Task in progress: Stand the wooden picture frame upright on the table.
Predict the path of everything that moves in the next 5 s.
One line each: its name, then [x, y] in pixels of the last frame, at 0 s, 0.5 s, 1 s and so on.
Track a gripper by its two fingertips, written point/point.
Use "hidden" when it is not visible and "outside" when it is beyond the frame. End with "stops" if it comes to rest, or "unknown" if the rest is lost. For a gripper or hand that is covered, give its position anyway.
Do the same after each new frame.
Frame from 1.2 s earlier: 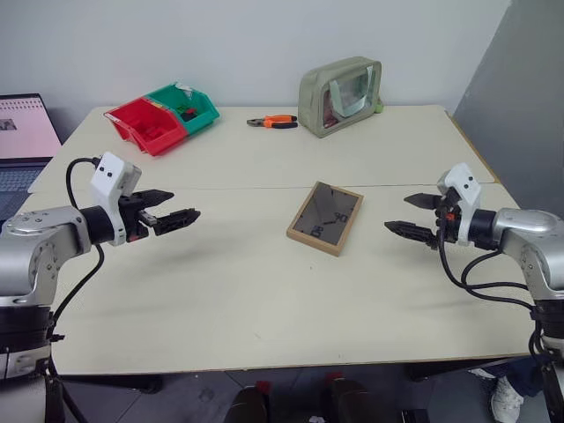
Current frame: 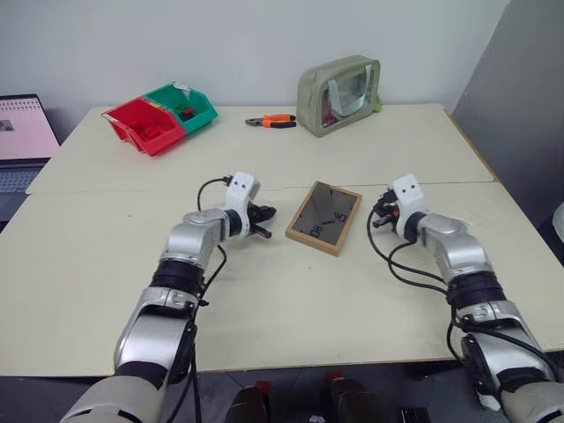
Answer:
wooden picture frame: [325, 219] [323, 218] [297, 235] [269, 254] [267, 254] [270, 254] [269, 255] [267, 259] [259, 261] [245, 233] [255, 211]
left gripper: [276, 211]/[271, 235] [291, 222]/[283, 247] [267, 243]/[257, 272] [238, 262]/[227, 294] [223, 269]/[222, 283] [221, 278]/[228, 273] [241, 277]/[248, 271] [256, 276]/[264, 271] [262, 280]/[269, 278] [248, 261]/[254, 260] [249, 241]/[254, 243]
right gripper: [375, 207]/[373, 225] [350, 209]/[348, 228] [322, 227]/[329, 249] [296, 246]/[312, 269] [300, 240]/[315, 265] [308, 234]/[322, 262] [304, 241]/[317, 269] [295, 244]/[308, 272] [301, 240]/[310, 264] [323, 215]/[317, 226] [286, 182]/[271, 214]

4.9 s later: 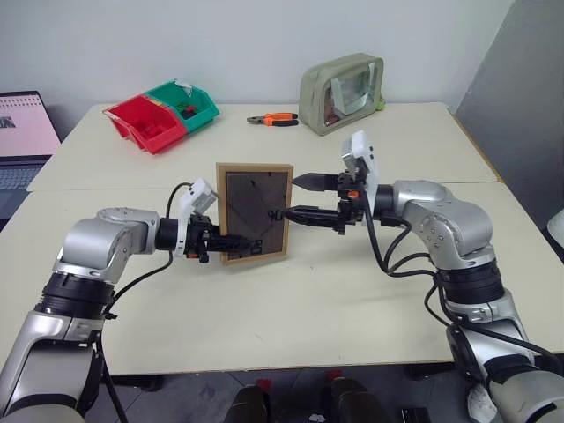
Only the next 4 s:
wooden picture frame: [255, 212] [258, 204] [259, 211] [266, 229] [276, 250] [280, 261] [272, 247] [276, 213] [256, 206]
left gripper: [248, 242]/[253, 244] [253, 234]/[257, 236] [252, 241]/[256, 242] [259, 258]/[263, 260] [267, 278]/[272, 280] [269, 288]/[275, 290] [252, 266]/[258, 264] [213, 222]/[223, 220] [196, 220]/[227, 233]
right gripper: [292, 181]/[279, 212] [261, 186]/[238, 219] [277, 209]/[265, 247] [294, 213]/[288, 242] [296, 216]/[298, 236] [297, 220]/[302, 227] [299, 217]/[303, 227] [306, 211]/[302, 226] [278, 222]/[271, 232]

